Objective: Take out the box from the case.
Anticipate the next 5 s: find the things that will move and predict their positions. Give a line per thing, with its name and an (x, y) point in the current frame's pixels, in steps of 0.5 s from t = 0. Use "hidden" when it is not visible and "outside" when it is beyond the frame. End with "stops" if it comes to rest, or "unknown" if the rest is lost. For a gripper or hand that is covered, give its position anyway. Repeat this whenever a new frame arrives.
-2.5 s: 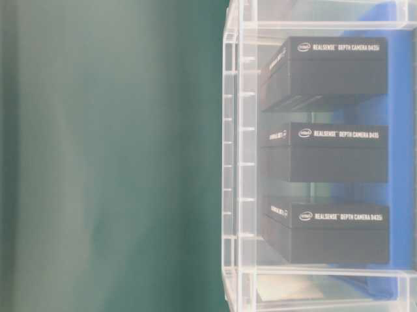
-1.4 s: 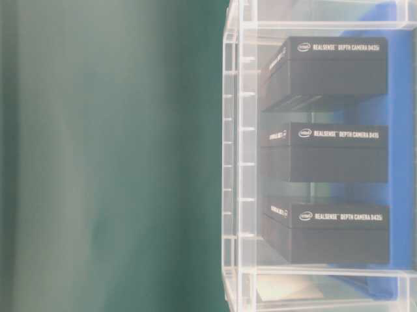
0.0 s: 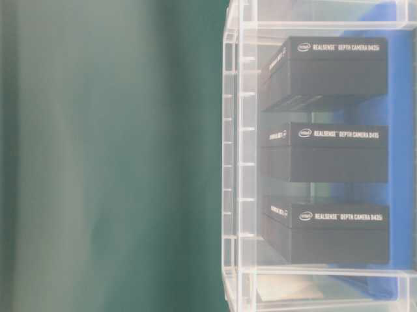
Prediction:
robot's right gripper: outside outside outside outside outside outside outside outside outside outside (172, 50)

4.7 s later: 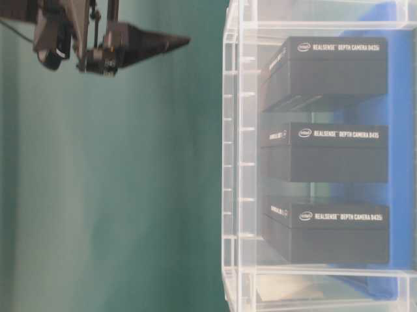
robot's right gripper: (173, 11) (174, 69) (177, 124) (184, 163) (187, 161) (187, 161) (191, 162) (207, 162) (236, 159) (250, 156) (264, 155)

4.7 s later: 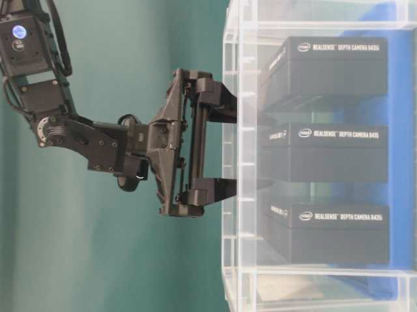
black RealSense D415 box: (324, 152) (324, 152) (324, 152) (324, 149) (302, 148) (247, 148) (196, 148) (168, 149) (163, 149) (157, 148) (155, 148)
robot's right gripper: (254, 155) (268, 156) (282, 154) (282, 154) (278, 156) (231, 157) (162, 153) (124, 152) (111, 153) stops

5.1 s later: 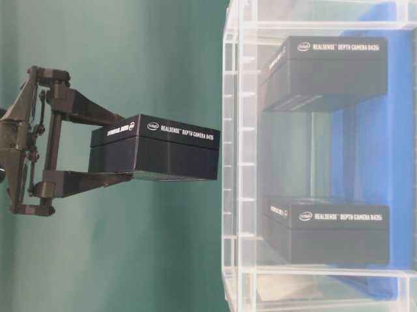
black RealSense D415 box: (155, 148) (148, 148) (140, 145) (121, 128) (118, 113) (151, 101) (232, 89) (346, 103) (376, 113) (385, 117) (388, 120)
robot's right gripper: (111, 152) (100, 154) (81, 153) (39, 139) (4, 113) (8, 108) (110, 109) (318, 127) (405, 120) outside outside

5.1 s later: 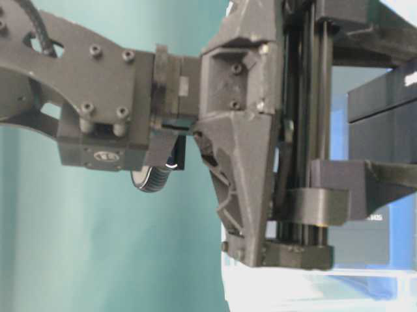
robot's right gripper: outside (395, 112) (358, 131) (189, 119) (134, 121) outside outside outside outside outside outside

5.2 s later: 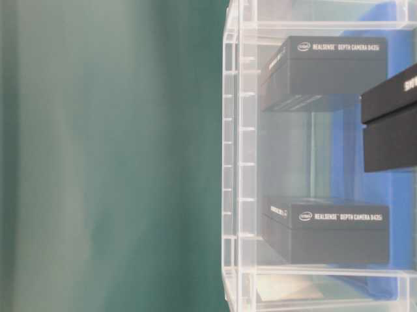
robot's left gripper: outside outside (143, 285) (150, 226) (150, 227) (150, 229) (161, 232) (184, 235) (222, 220) (249, 224) (266, 230)

